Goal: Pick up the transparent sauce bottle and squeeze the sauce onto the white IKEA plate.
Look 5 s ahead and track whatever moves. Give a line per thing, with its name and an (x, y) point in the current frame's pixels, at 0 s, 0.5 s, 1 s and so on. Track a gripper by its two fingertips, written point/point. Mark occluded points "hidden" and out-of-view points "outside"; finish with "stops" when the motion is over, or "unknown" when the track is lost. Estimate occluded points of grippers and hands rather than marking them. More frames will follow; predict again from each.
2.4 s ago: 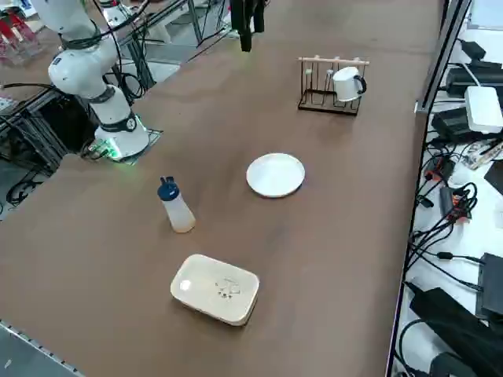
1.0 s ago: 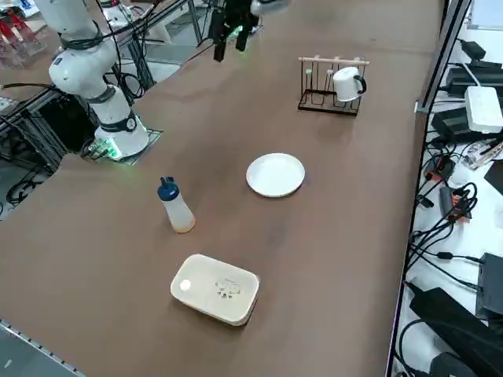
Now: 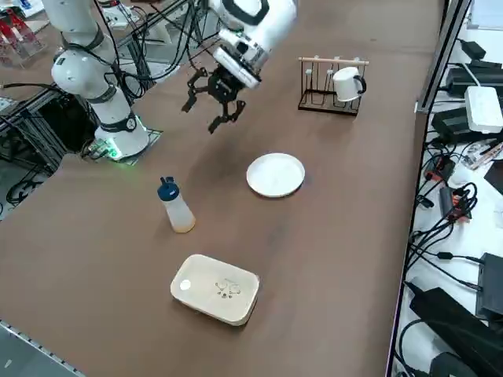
transparent sauce bottle with blue cap: (177, 207) (177, 207) (177, 207) (176, 207) (173, 208) (171, 209) (170, 207) (176, 201) (183, 194) (212, 160) (249, 116)
gripper: (184, 110)/(211, 131) (179, 144)/(203, 165) (184, 173)/(205, 191) (178, 191)/(195, 210) (171, 195)/(187, 214) (166, 195)/(181, 215) (157, 198)/(170, 218) (155, 203)/(163, 216) (165, 196)/(173, 206) (198, 148)/(209, 158) (236, 125)/(249, 132)

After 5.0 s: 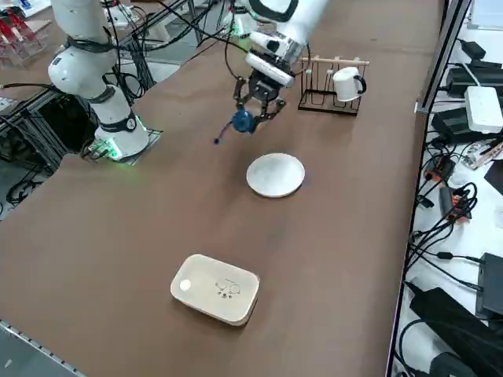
transparent sauce bottle with blue cap: (249, 116) (263, 113) (276, 109) (290, 106) (286, 119) (284, 126) hidden hidden hidden hidden hidden
gripper: (236, 125)/(249, 132) (263, 116)/(276, 120) (272, 105)/(284, 107) (285, 108)/(298, 110) (287, 114)/(300, 116) (287, 123)/(300, 124) (285, 127)/(298, 128) (275, 119)/(288, 120) (263, 116)/(275, 116) (254, 129)/(266, 130) (259, 136)/(271, 136)

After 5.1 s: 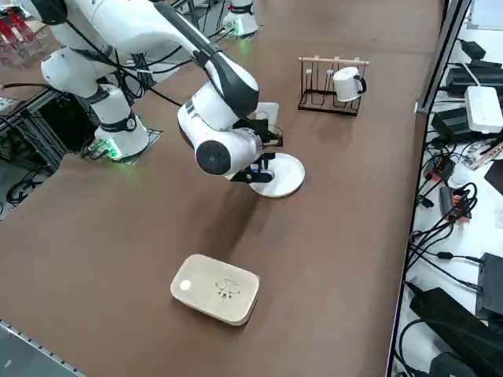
transparent sauce bottle with blue cap: hidden (281, 143) (281, 143) hidden (260, 125) (252, 117) (235, 126) (218, 134) (198, 152) (177, 174) (159, 192)
gripper: (261, 138)/(274, 138) (279, 143)/(291, 143) (291, 131)/(303, 131) (278, 120)/(290, 121) (266, 114)/(279, 114) (249, 119)/(262, 121) (231, 130)/(244, 135) (212, 137)/(223, 144) (183, 154)/(193, 163) (165, 177)/(173, 185) (144, 191)/(152, 198)

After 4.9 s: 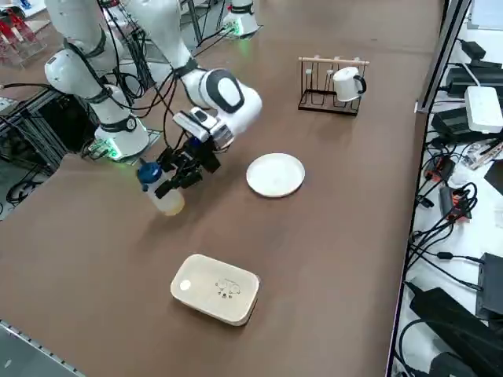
transparent sauce bottle with blue cap: (161, 189) (154, 200) (146, 210) stops
gripper: (148, 187)/(156, 195) (138, 201)/(146, 209) (135, 207)/(142, 215) (133, 209)/(140, 218) (133, 210)/(140, 218) (133, 211)/(140, 219) (131, 206)/(143, 221) (131, 203)/(148, 222) (132, 203)/(148, 222) (136, 196)/(151, 215) (141, 192)/(156, 211)

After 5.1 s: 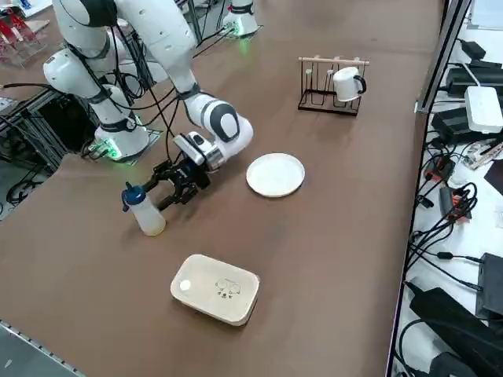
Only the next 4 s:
gripper: (145, 190)/(160, 208) (176, 172)/(192, 189) (208, 148)/(226, 166) (219, 134)/(240, 154) (226, 126)/(250, 142) (237, 112)/(262, 120) (246, 89)/(270, 85) (239, 67)/(259, 51) (240, 46)/(254, 29)

